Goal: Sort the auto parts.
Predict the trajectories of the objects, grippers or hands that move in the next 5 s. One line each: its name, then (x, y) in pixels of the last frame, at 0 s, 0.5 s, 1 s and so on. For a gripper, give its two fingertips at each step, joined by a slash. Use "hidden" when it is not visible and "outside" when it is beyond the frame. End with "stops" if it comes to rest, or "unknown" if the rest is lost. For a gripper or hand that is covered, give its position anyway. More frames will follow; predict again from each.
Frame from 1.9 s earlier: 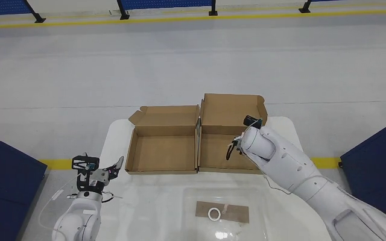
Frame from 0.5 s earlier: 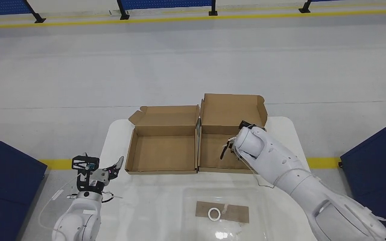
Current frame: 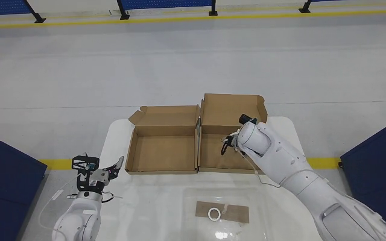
left gripper: (86, 153)/(122, 157) (86, 153)/(122, 157) (86, 153)/(122, 157) (93, 150)/(129, 157) (99, 148)/(136, 158) (111, 147)/(145, 161) (139, 157)/(166, 177) (165, 171)/(184, 195) (183, 183)/(195, 207) (196, 193)/(206, 219) (205, 201)/(212, 228)
right gripper: (237, 140)/(247, 149) (215, 134)/(226, 139) (252, 152)/(260, 169) (258, 155)/(263, 171) (265, 159)/(267, 174) (271, 162)/(270, 176) stops

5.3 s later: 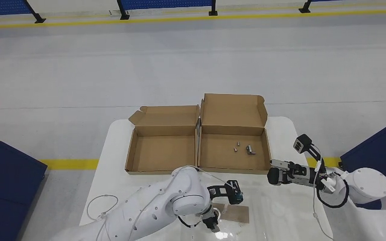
left gripper: (209, 204)/(217, 231) (212, 205)/(220, 233) (212, 205)/(220, 232) (212, 205)/(220, 231) (213, 208)/(218, 227) (214, 212)/(217, 222) stops

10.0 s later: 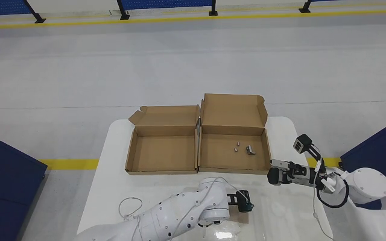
white ring: hidden (228, 213) (227, 207) (226, 200) (222, 194) (215, 190) (207, 186) (193, 175) (176, 168) (160, 174) (143, 180)
left gripper: (217, 216)/(218, 219) (228, 208)/(229, 211) (227, 200)/(227, 204) (226, 193)/(226, 197) (222, 186)/(222, 190) (215, 181)/(214, 185) (207, 176)/(207, 180) (193, 163)/(193, 168) (178, 154)/(178, 159) (161, 157)/(161, 163) (141, 162)/(141, 167)

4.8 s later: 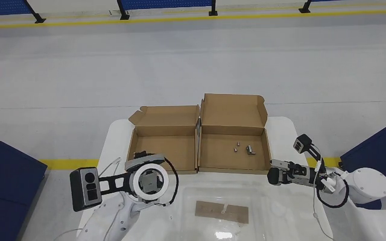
white ring: (151, 181) (132, 178) (113, 175) (132, 174) (134, 173) (145, 168) (156, 162) (168, 157) (169, 150) (171, 142) (173, 134)
left gripper: (148, 163)/(149, 169) (129, 159)/(130, 165) (110, 155)/(112, 161) (127, 157)/(129, 162) (130, 155)/(131, 160) (141, 153)/(143, 157) (153, 150)/(154, 154) (165, 147)/(166, 151) (166, 141)/(167, 144) (167, 135)/(169, 138) (169, 129)/(171, 131)

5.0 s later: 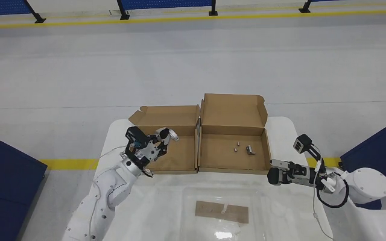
white ring: (173, 134) (171, 136) (168, 138) (164, 142) (166, 146) (169, 147) (171, 146) (172, 148) hidden hidden hidden
left gripper: (169, 129)/(171, 131) (168, 131)/(170, 133) (166, 134)/(168, 137) (163, 138)/(165, 140) (166, 142)/(167, 144) (169, 143)/(170, 145) (170, 142)/(171, 144) (171, 144)/(172, 146) (169, 146)/(170, 149) (167, 148)/(168, 151) (166, 148)/(168, 152)

